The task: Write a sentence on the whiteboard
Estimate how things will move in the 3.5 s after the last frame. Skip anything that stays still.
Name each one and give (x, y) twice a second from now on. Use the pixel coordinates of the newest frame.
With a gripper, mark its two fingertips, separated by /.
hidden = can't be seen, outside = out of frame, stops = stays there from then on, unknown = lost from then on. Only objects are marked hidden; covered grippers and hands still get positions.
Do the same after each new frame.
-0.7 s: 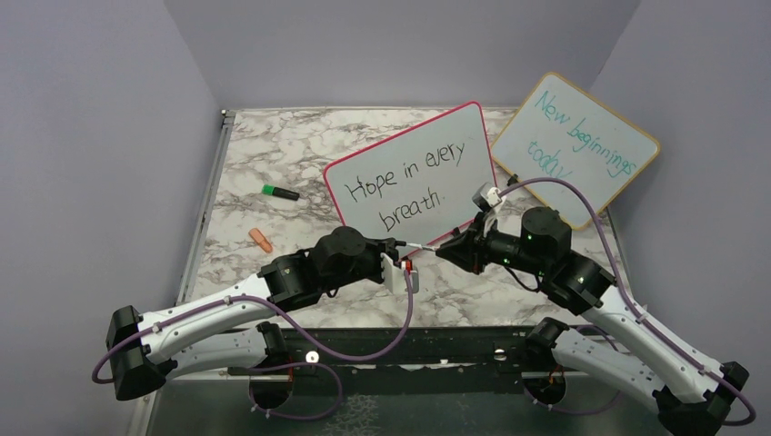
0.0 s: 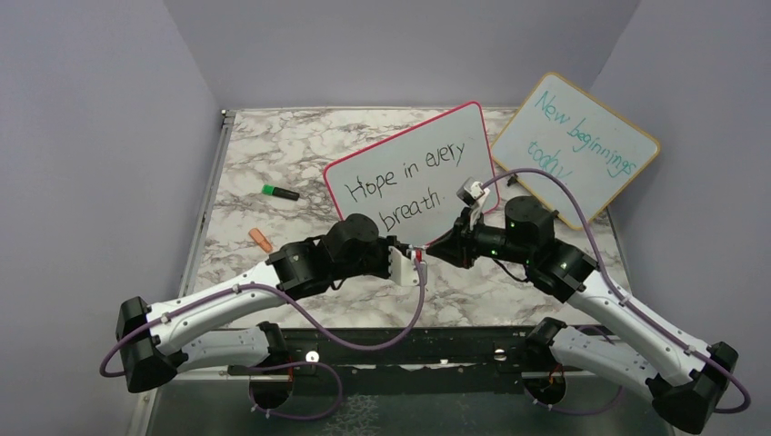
black-capped whiteboard marker: (418, 247) (417, 247) (433, 243) (459, 236) hidden hidden (488, 258) (488, 258)
robot's left gripper: (401, 247)/(401, 247) (400, 249)/(400, 249) (396, 247)/(396, 247) (399, 208)/(406, 228) (304, 146)/(345, 163) (265, 193)/(307, 198) (248, 217)/(289, 220) (245, 222)/(284, 223)
robot's right gripper: (427, 249)/(429, 246) (422, 250)/(424, 248) (418, 246)/(420, 244) (458, 235)/(462, 234) (496, 240)/(500, 241) (494, 255)/(502, 259) (489, 238)/(521, 256) (541, 208)/(577, 223)

